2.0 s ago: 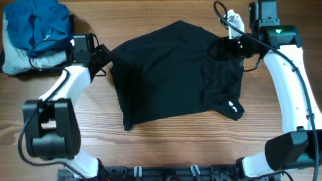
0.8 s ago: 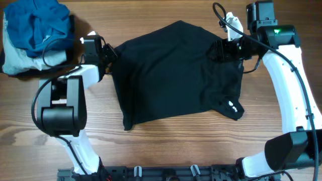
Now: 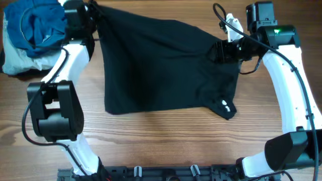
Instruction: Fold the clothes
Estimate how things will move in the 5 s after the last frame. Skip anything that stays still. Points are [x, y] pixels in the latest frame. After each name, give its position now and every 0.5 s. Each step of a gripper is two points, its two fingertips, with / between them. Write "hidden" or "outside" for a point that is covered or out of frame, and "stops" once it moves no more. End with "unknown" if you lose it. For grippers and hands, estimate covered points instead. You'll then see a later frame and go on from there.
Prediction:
black t-shirt: [163, 65] [166, 68] [166, 68] [166, 68] [166, 68] [166, 68] [167, 69] [169, 72] stops
robot's left gripper: [95, 2]/[95, 2] [96, 32]/[108, 24] [134, 66]/[142, 62] [128, 71]/[138, 67] [114, 58]/[132, 52] [112, 57]/[132, 50] [112, 58]/[132, 52] [111, 59]/[133, 52] [111, 59]/[133, 51] [111, 60]/[133, 52] [110, 63]/[133, 55]
robot's right gripper: [207, 57]/[219, 55] [206, 43]/[225, 39] [213, 51]/[231, 51] [217, 67]/[239, 72] [215, 76]/[238, 87] [209, 85]/[227, 96] [212, 93]/[214, 95] [219, 116]/[219, 116] [194, 117]/[211, 121] [220, 42]/[238, 49] [223, 47]/[232, 50]

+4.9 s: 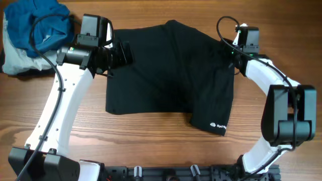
black t-shirt: [171, 74] [169, 75] [167, 76] [168, 76] [168, 76] [167, 78] stops
robot's right gripper: [220, 44]/[235, 49] [226, 63]/[226, 63] [215, 82]/[218, 83] [216, 25]/[234, 29] [199, 40]/[211, 41] [202, 46]/[202, 46] [173, 73]/[174, 72] [175, 51]/[189, 48] [171, 51]/[183, 49] [173, 50]/[179, 50] [179, 47]/[179, 47]

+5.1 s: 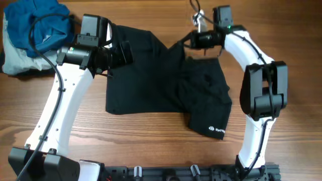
black t-shirt: [166, 79] [172, 70] [175, 67] [175, 67] [175, 67] [175, 67] [174, 67] [171, 68] [170, 69] [169, 69] [167, 71]
robot's left gripper: [109, 63]/[132, 55] [109, 63]/[132, 55] [108, 64]/[132, 57] [98, 92]/[124, 80] [102, 112]/[122, 99] [112, 102]/[123, 95] [113, 106]/[113, 106] [97, 102]/[97, 102] [97, 102]/[97, 102] [94, 104]/[94, 104] [84, 99]/[84, 99]
robot's right gripper: [180, 42]/[181, 42] outside [209, 6]/[231, 7] [216, 37]/[242, 44] [214, 68]/[241, 77] [214, 102]/[235, 112] [212, 108]/[232, 118] [215, 106]/[229, 111] [214, 97]/[227, 100] [223, 101]/[224, 101] [220, 104]/[227, 107]

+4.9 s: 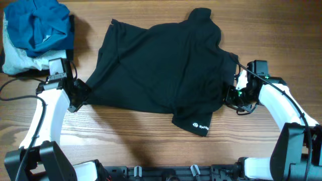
black t-shirt: [167, 71] [167, 71] [167, 71] [165, 72] [163, 75] [164, 61] [162, 67] stops
robot's left gripper: [84, 99]/[84, 99] [84, 99]/[84, 99] [84, 99]/[84, 98] [83, 100]/[83, 100] [76, 101]/[77, 101] [71, 81]/[71, 81] [80, 89]/[80, 89] [81, 93]/[81, 93] stops
robot's right gripper: [221, 102]/[227, 105] [218, 104]/[226, 107] [210, 106]/[216, 109] [216, 111]/[216, 111] [223, 111]/[223, 111] [224, 73]/[225, 73] [224, 88]/[224, 88] [223, 89]/[223, 89] [212, 93]/[222, 98] [211, 104]/[217, 106] [215, 105]/[215, 105]

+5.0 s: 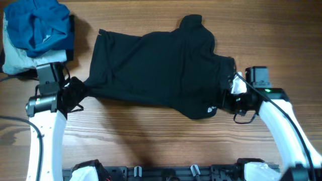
robot's left gripper: [80, 92]/[80, 92] [76, 99]/[76, 99] [76, 94]/[77, 94] [80, 84]/[80, 84] [82, 75]/[85, 73] [72, 75]/[92, 61] [77, 40]/[98, 29] [81, 45]/[101, 36] [88, 49]/[103, 44] [96, 46]/[96, 46] [101, 60]/[101, 60]
robot's right gripper: [215, 105]/[215, 105] [225, 115]/[225, 115] [221, 87]/[221, 88] [218, 70]/[218, 70] [217, 70]/[218, 70] [213, 61]/[225, 65] [215, 34]/[228, 34] [206, 39]/[219, 38] [206, 39]/[219, 38] [207, 26]/[221, 24] [195, 25]/[207, 24]

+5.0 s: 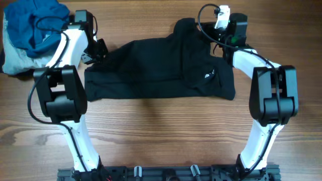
black t-shirt: [163, 68] [163, 68] [163, 68] [163, 69] [161, 73] stops
robot's right gripper: [195, 25]/[207, 24] [197, 25]/[208, 26] [203, 39]/[210, 41] [203, 38]/[204, 38] [197, 73]/[197, 73] [198, 52]/[211, 54] [193, 50]/[204, 50] [188, 47]/[191, 46] [187, 47]/[198, 46] [188, 51]/[198, 51] [195, 48]/[195, 48]

